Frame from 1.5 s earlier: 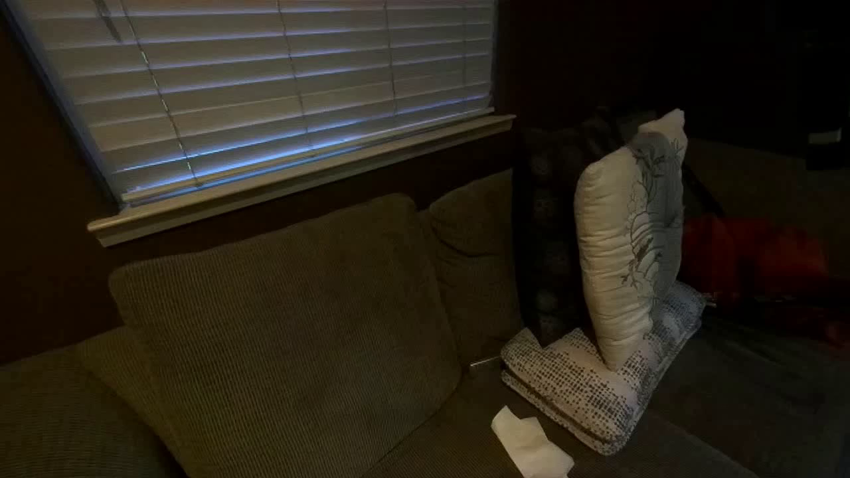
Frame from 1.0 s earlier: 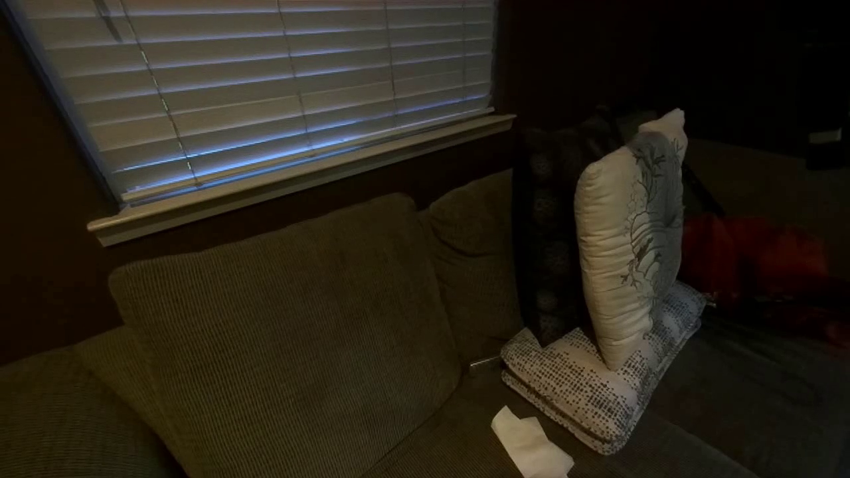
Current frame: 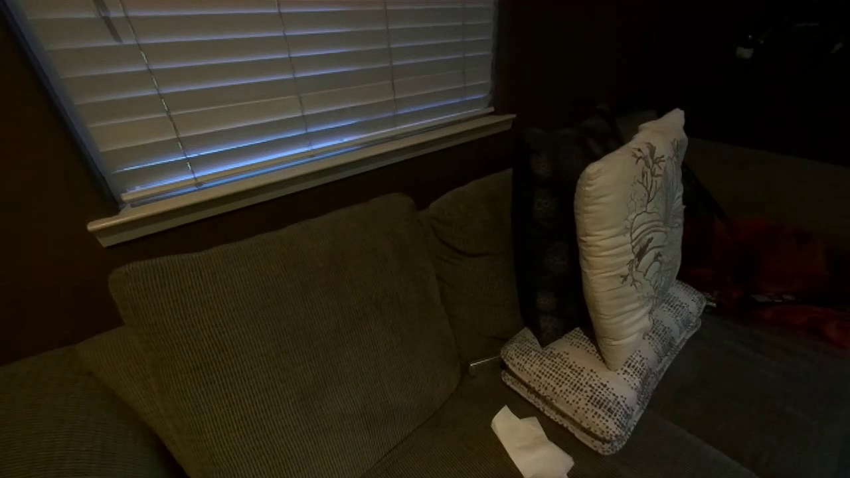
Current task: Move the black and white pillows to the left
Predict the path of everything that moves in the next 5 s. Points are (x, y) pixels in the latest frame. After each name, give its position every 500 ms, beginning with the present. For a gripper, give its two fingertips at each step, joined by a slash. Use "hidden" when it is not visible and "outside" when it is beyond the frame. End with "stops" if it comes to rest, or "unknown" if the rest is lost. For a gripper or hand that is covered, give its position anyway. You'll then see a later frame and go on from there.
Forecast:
black robot gripper: (720, 104)/(769, 118) (684, 104)/(737, 120) (648, 105)/(705, 122) (618, 117)/(675, 134) (603, 129)/(657, 145) (593, 131)/(642, 147) (583, 133)/(630, 147) (572, 134)/(619, 147) (561, 133)/(607, 148) (551, 137)/(596, 153) (551, 124)/(598, 140)

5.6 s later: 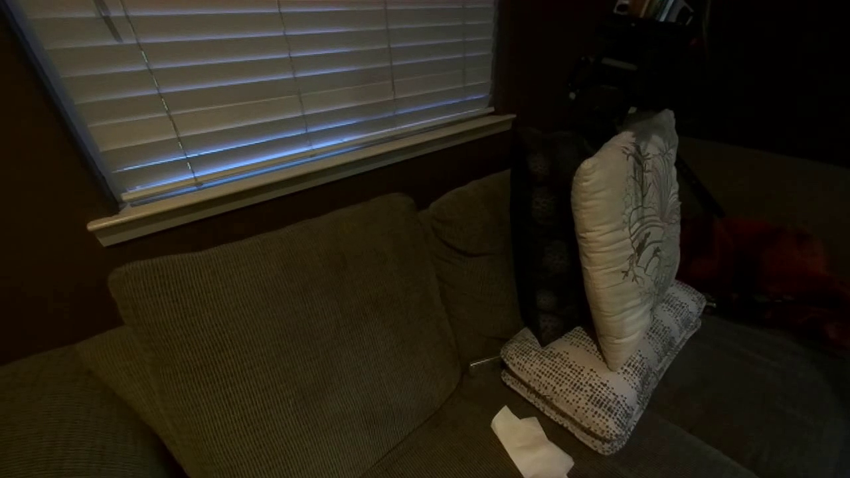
black robot gripper: (570, 106)/(627, 123) (579, 117)/(633, 133) (583, 131)/(631, 147) (572, 135)/(619, 149) (567, 135)/(612, 149) (562, 138)/(605, 152) (556, 142)/(596, 157) (559, 142)/(589, 153) (569, 138)/(591, 146) (581, 134)/(599, 141) (591, 137)/(614, 143)

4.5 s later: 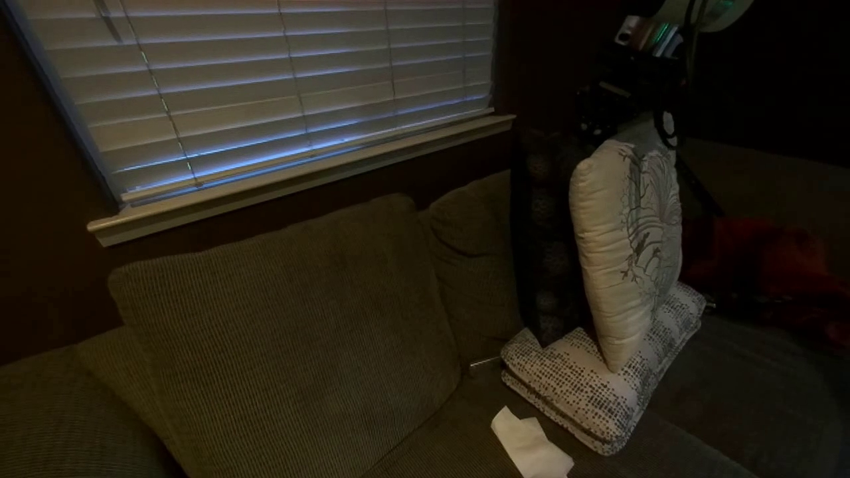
black robot gripper: (580, 134)/(598, 141) (590, 137)/(613, 143) (597, 139)/(630, 145) (589, 125)/(647, 136) (594, 117)/(651, 131) (596, 135)/(650, 146) (576, 136)/(624, 147) (565, 141)/(610, 153) (565, 142)/(611, 154) (568, 132)/(617, 144) (578, 126)/(630, 137)

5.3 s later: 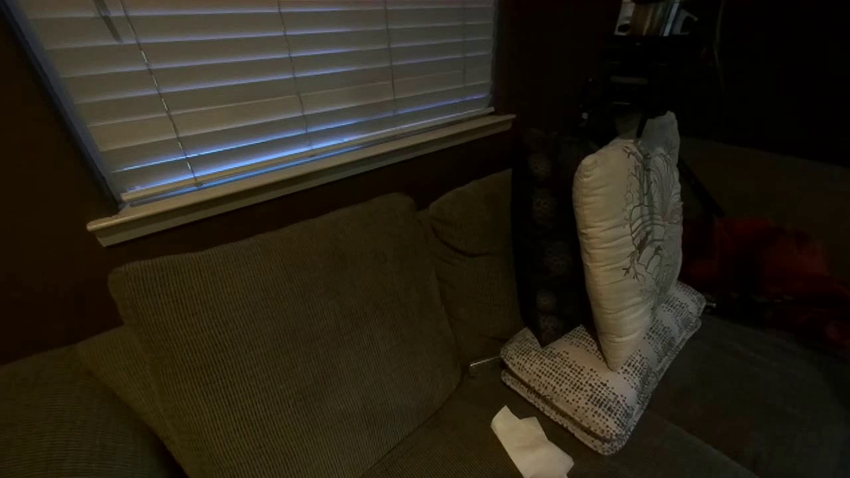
black robot gripper: (584, 127)/(639, 138) (584, 140)/(638, 149) (579, 147)/(628, 157) (577, 152)/(622, 159) (585, 156)/(611, 161) (593, 151)/(605, 154) (593, 142)/(603, 146) (585, 116)/(599, 121) (577, 90)/(600, 98) (580, 104)/(623, 116) (579, 120)/(634, 134)

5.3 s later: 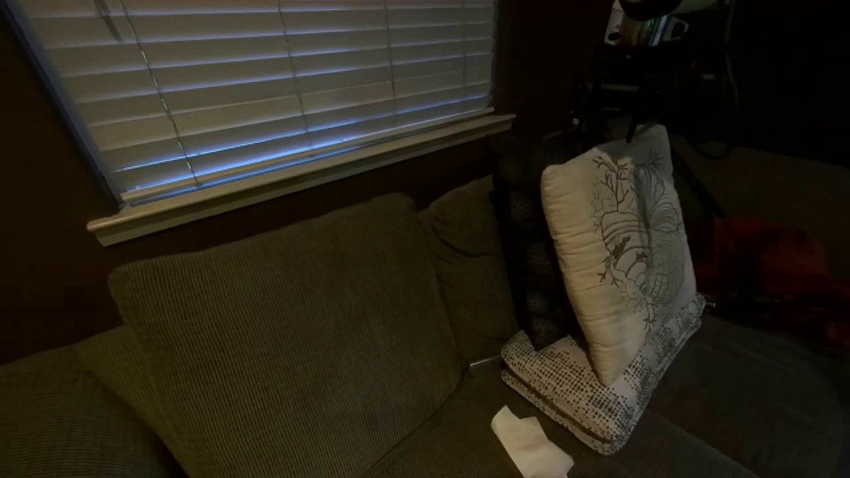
white embroidered pillow: (619, 247) (619, 247) (619, 249) (619, 250) (619, 251) (619, 250) (619, 248) (615, 251) (611, 258) (596, 269) (582, 278)
black patterned pillow: (554, 227) (554, 227) (554, 228) (556, 229) (558, 230) (557, 230) (555, 230) (548, 235) (541, 243) (527, 252) (510, 258)
black robot gripper: (575, 130)/(628, 142) (559, 143)/(613, 152) (553, 153)/(604, 162) (558, 160)/(598, 167) (571, 165)/(590, 169) (576, 158)/(591, 162) (581, 151)/(592, 155) (577, 149)/(587, 153) (570, 151)/(580, 155) (560, 151)/(572, 155) (551, 151)/(563, 157)

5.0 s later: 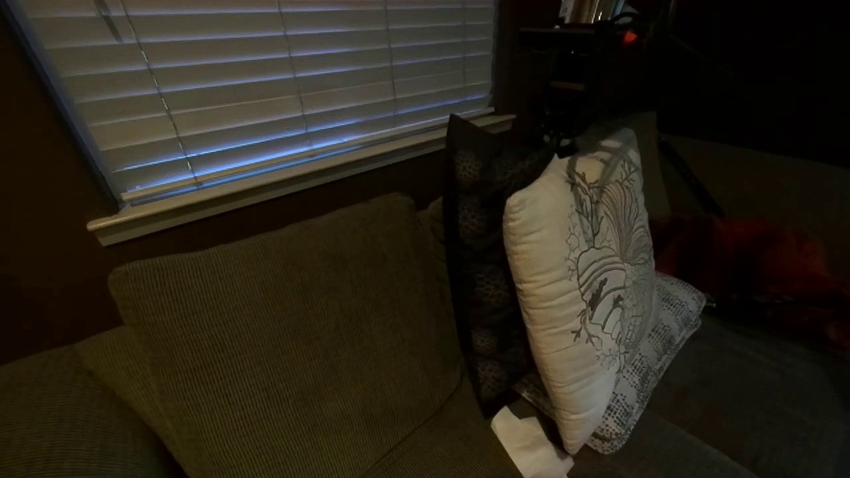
white embroidered pillow: (582, 278) (579, 282) (580, 303) (579, 313) (583, 311) (569, 316) (553, 322) (555, 336) (552, 353) (546, 364) (538, 371)
black patterned pillow: (510, 258) (507, 261) (507, 287) (504, 298) (502, 301) (488, 304) (472, 308) (474, 322) (468, 345) (454, 355) (437, 360)
black robot gripper: (551, 151)/(563, 157) (550, 154)/(562, 160) (549, 182)/(560, 186) (542, 191)/(554, 195) (542, 187)/(554, 191) (533, 188)/(545, 192) (522, 191)/(535, 195) (523, 203)/(536, 207) (513, 228)/(527, 232) (501, 235)/(515, 239) (488, 234)/(503, 238)

